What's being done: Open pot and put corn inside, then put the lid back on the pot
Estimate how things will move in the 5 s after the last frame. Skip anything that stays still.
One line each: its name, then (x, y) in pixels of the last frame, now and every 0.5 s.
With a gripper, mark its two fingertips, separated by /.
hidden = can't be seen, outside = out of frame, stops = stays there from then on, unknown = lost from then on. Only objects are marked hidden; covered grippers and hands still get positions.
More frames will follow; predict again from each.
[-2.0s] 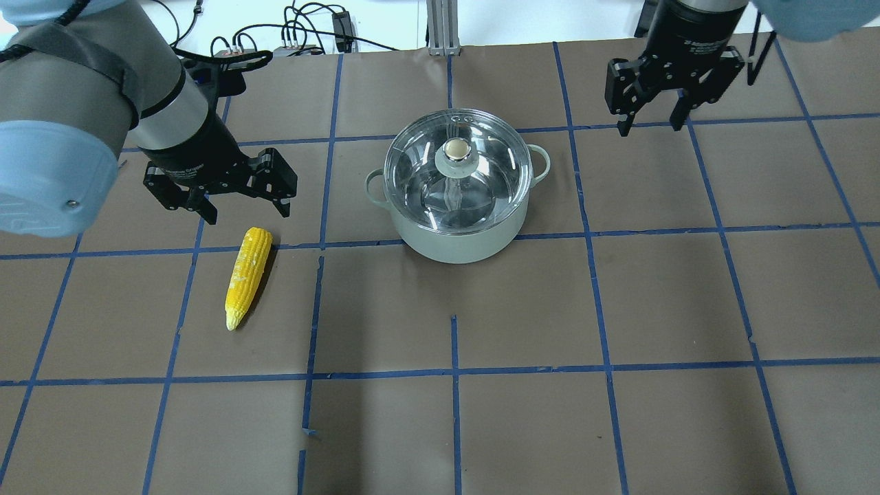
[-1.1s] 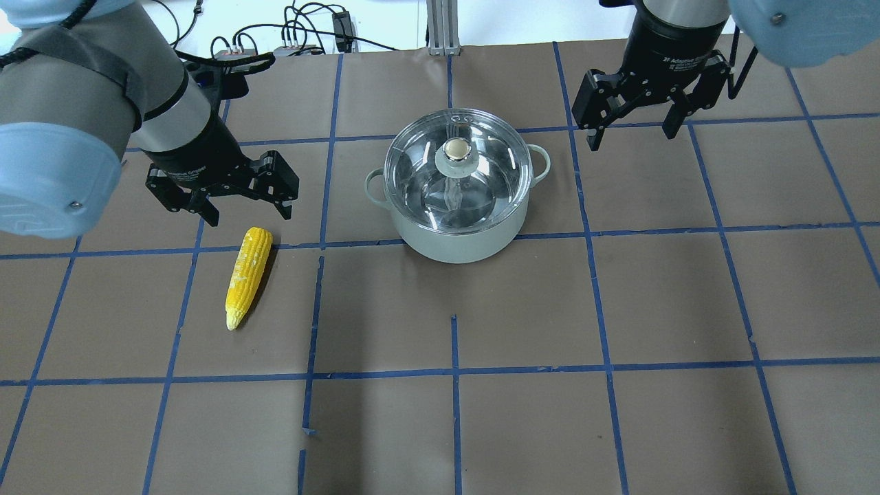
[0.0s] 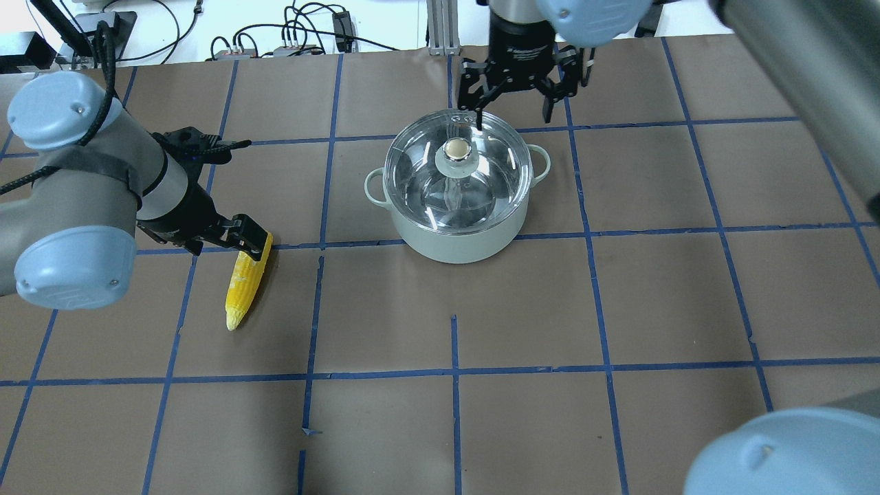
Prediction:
yellow corn cob: (247, 276) (247, 276) (247, 276) (245, 276) (239, 276) (234, 276) (247, 267) (286, 243) (342, 222) (427, 195) (465, 165)
glass pot lid: (458, 170) (458, 170) (458, 170) (466, 166) (482, 156) (498, 147) (538, 142) (610, 143) (673, 146) stops
robot's left gripper: (202, 249)/(258, 253) (200, 250)/(251, 253) (218, 247)/(265, 249) (226, 247)/(271, 251) (231, 253)/(274, 256) (240, 250)/(262, 251) (225, 243)/(238, 243) (252, 207)/(268, 205) (328, 188)/(344, 185) (414, 166)/(428, 162) (448, 133)/(461, 129)
robot's right gripper: (487, 126)/(549, 118) (441, 146)/(499, 141) (436, 153)/(490, 151) (438, 154)/(487, 152) (448, 156)/(478, 155) (456, 138)/(487, 137) (531, 115)/(563, 112) (628, 114)/(658, 111) (664, 130)/(692, 127) stops

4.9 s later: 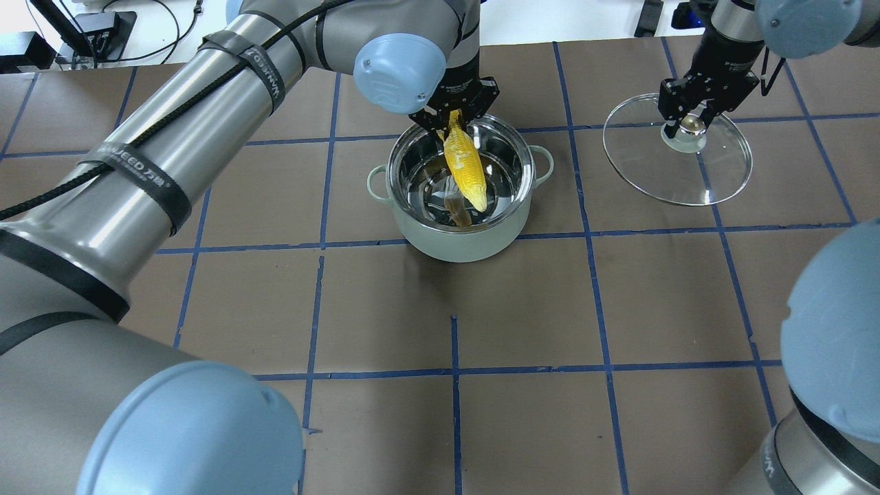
yellow corn cob: (465, 164) (465, 169) (465, 174) (465, 180) stops
glass pot lid: (678, 150) (678, 148) (679, 145) (679, 143) (641, 131) (600, 119) (542, 124) (480, 146) (470, 151) stops
robot's left gripper: (444, 138)/(458, 134) (452, 131)/(465, 128) (451, 136)/(462, 134) (436, 136)/(474, 131) (409, 122)/(461, 120) (320, 136)/(375, 138) (219, 173)/(280, 172) (204, 190)/(267, 187) (199, 199)/(263, 196) (191, 199)/(254, 194) (188, 198)/(252, 193)
robot's right gripper: (670, 134)/(697, 130) (670, 133)/(697, 129) (671, 130)/(699, 127) (671, 128)/(699, 124) (671, 107)/(701, 102) (602, 88)/(634, 83) (512, 108)/(544, 105) (466, 130)/(498, 129) (457, 136)/(487, 136) stops

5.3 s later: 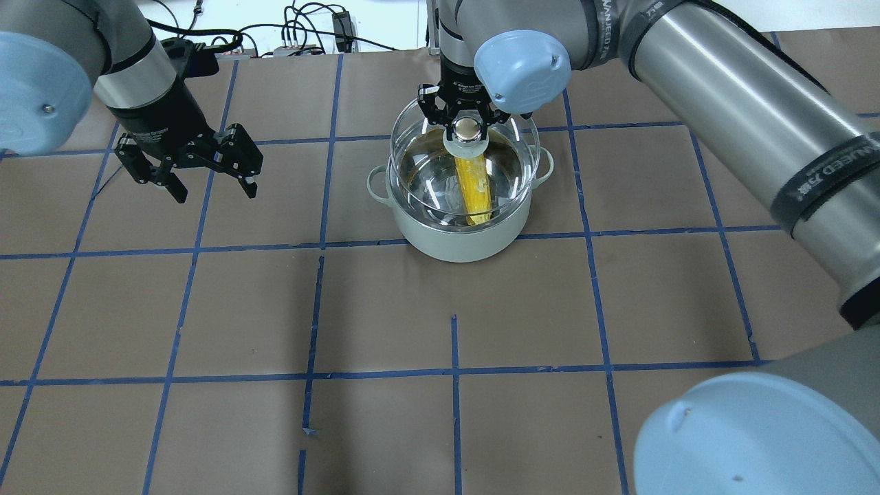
robot's left gripper: (187, 198)/(251, 193) (187, 200)/(253, 193) (192, 209)/(259, 198) (193, 218)/(259, 205) (194, 239)/(261, 227) (189, 234)/(256, 222) (184, 220)/(252, 208) stops
robot's right gripper: (452, 137)/(482, 136) (451, 139)/(481, 139) (444, 147)/(473, 146) (445, 152)/(475, 151) (445, 152)/(478, 151) (442, 145)/(486, 144) (482, 115)/(539, 108) (574, 124)/(637, 110) (592, 118)/(658, 102) (600, 116)/(667, 103) (601, 117)/(669, 105)

